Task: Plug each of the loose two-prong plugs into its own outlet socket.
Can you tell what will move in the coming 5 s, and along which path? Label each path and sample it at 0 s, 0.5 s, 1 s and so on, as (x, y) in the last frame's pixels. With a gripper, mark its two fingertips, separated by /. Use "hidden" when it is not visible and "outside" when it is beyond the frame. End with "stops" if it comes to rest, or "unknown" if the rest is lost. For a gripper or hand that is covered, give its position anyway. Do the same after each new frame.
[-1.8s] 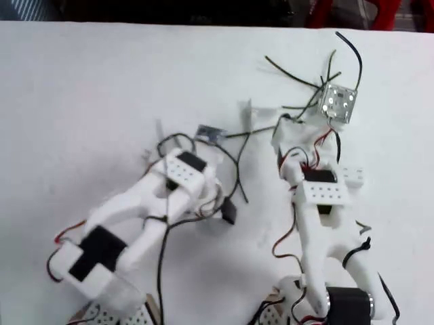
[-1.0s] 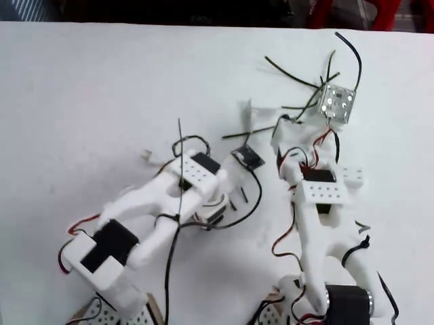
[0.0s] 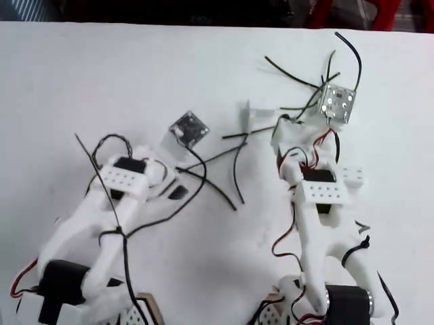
white outlet socket with straight black cord: (163, 179) (161, 180) (162, 188) (166, 198) (166, 194) (169, 190) (171, 190) (169, 190) (170, 185) (192, 181) (196, 183)
left gripper: (182, 197)/(160, 175) (165, 189)/(150, 174) (160, 193)/(146, 179) (170, 208)/(152, 189) (171, 207)/(155, 190) (181, 203)/(164, 186) (190, 208)/(164, 184) (178, 210)/(154, 184) (176, 200)/(160, 180) (199, 195)/(184, 177) (214, 203)/(186, 175)

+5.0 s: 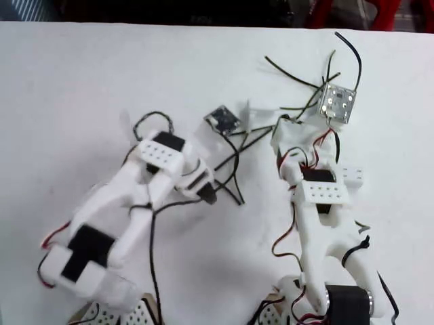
white outlet socket with straight black cord: (196, 183) (196, 183) (201, 179) (202, 178) (202, 179) (201, 181) (206, 152) (208, 132) (206, 128) (204, 124) (204, 123)
white plug with black cord: (292, 125) (266, 137) (206, 177) (190, 182) (191, 185) (191, 186) (193, 158) (194, 137) (193, 129) (192, 121) (192, 119)
white socket and plug pair with black cords: (256, 116) (256, 116) (256, 116) (256, 116) (256, 116) (256, 116) (255, 113) (256, 109) (258, 106) (261, 103) (261, 102)
left gripper: (214, 203)/(186, 175) (170, 179)/(155, 171) (138, 178)/(126, 175) (128, 179)/(117, 178) (128, 180)/(117, 179) stops
right gripper: (283, 116)/(300, 122) (254, 135)/(269, 134) (194, 177)/(208, 171) (178, 182)/(192, 175) (180, 185)/(193, 178) (180, 187)/(194, 181) (182, 159)/(196, 153) (205, 136)/(218, 131) (241, 126)/(254, 121) (276, 116)/(289, 110) (319, 154)/(324, 130)

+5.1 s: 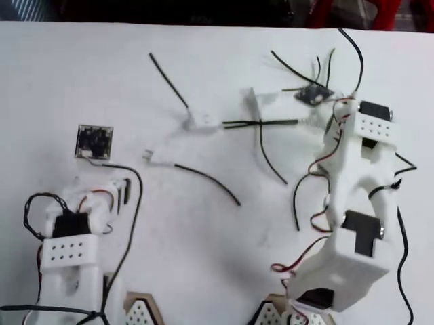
white outlet socket with curved black cord: (346, 176) (346, 176) (347, 178) (380, 158) (329, 132) (195, 169) (171, 186) (183, 186) stops
left gripper: (128, 183)/(117, 181) (128, 183)/(117, 181) (128, 183)/(117, 181) (128, 183)/(117, 181) (128, 183)/(117, 181) (116, 177)/(104, 177) (103, 174)/(92, 175) stops
right gripper: (328, 164)/(331, 135) (332, 183)/(339, 156) (334, 187)/(344, 167) (372, 166)/(382, 147) (319, 140)/(328, 123) (199, 179)/(197, 160) (176, 196)/(173, 176) (201, 195)/(185, 172) (222, 204)/(201, 172) (235, 205)/(208, 173) (235, 202)/(218, 167)

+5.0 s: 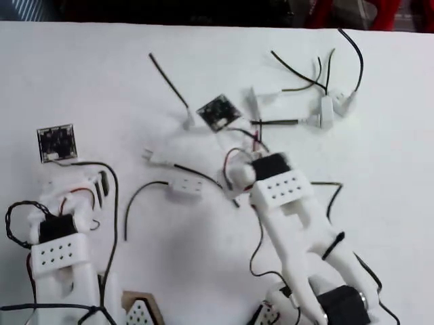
white two-prong plug with curved black cord: (161, 158) (161, 158) (161, 158) (183, 157) (204, 161) (212, 164) (212, 163) (211, 163) (211, 166) (217, 162) (224, 158)
right gripper: (235, 202)/(218, 167) (220, 194)/(210, 177) (216, 190)/(210, 179) (234, 173)/(232, 162) (265, 164)/(271, 157) (266, 164)/(278, 158) (239, 165)/(256, 158) (216, 167)/(236, 159) (201, 168)/(224, 161) (208, 165)/(229, 158) (214, 161)/(234, 154)

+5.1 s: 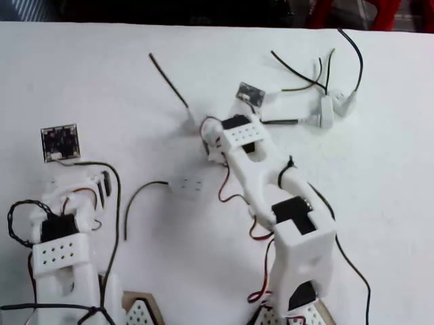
white two-prong plug with curved black cord: (225, 158) hidden (278, 181) (278, 185) (278, 189) (277, 193) (278, 196) (279, 197) (285, 180) (298, 145) (249, 161)
left gripper: (106, 175)/(95, 176) (108, 175)/(97, 177) (110, 175)/(98, 177) (110, 175)/(98, 177) (110, 175)/(98, 177) (110, 175)/(98, 177) (110, 175)/(98, 177) (110, 175)/(98, 177) (111, 177)/(100, 177) (111, 177)/(100, 177) (128, 156)/(106, 155)
right gripper: (216, 160)/(235, 154) (257, 171)/(273, 171) (275, 177)/(291, 175) (271, 180)/(287, 179) (272, 186)/(287, 184) (272, 192)/(287, 189) (272, 197)/(286, 193) (271, 200)/(284, 196) (277, 180)/(289, 177) (291, 148)/(304, 146) (242, 161)/(256, 158)

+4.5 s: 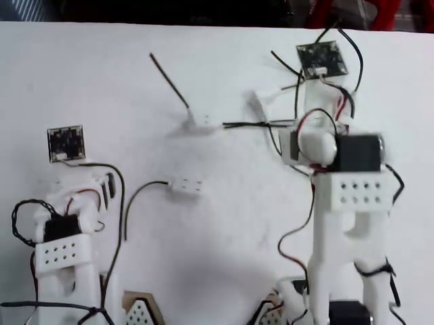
white two-prong plug with curved black cord: (298, 145) (249, 161) (200, 177) (193, 180) (197, 181) (201, 186) (229, 173) (237, 168) (245, 162) (248, 158) (248, 158)
white outlet socket with curved black cord: (186, 186) (186, 186) (186, 186) (186, 186) (186, 186) (186, 186) (186, 186) (186, 186) (186, 186) (187, 182) (188, 176)
left gripper: (111, 177)/(100, 177) (128, 156)/(106, 155) (144, 135)/(113, 133) (184, 133)/(149, 125) (197, 141)/(163, 127) (210, 164)/(187, 145) (190, 175)/(166, 153) (190, 188)/(171, 164) (189, 201)/(177, 175) (198, 193)/(181, 167) (210, 180)/(183, 148)
right gripper: (291, 148)/(304, 146) (242, 161)/(256, 158) (192, 175)/(209, 171) (185, 182)/(202, 177) (188, 184)/(203, 178) (191, 190)/(205, 180) (216, 165)/(229, 162) (225, 161)/(239, 159) (234, 157)/(250, 156) (238, 154)/(254, 154) (238, 154)/(254, 154)

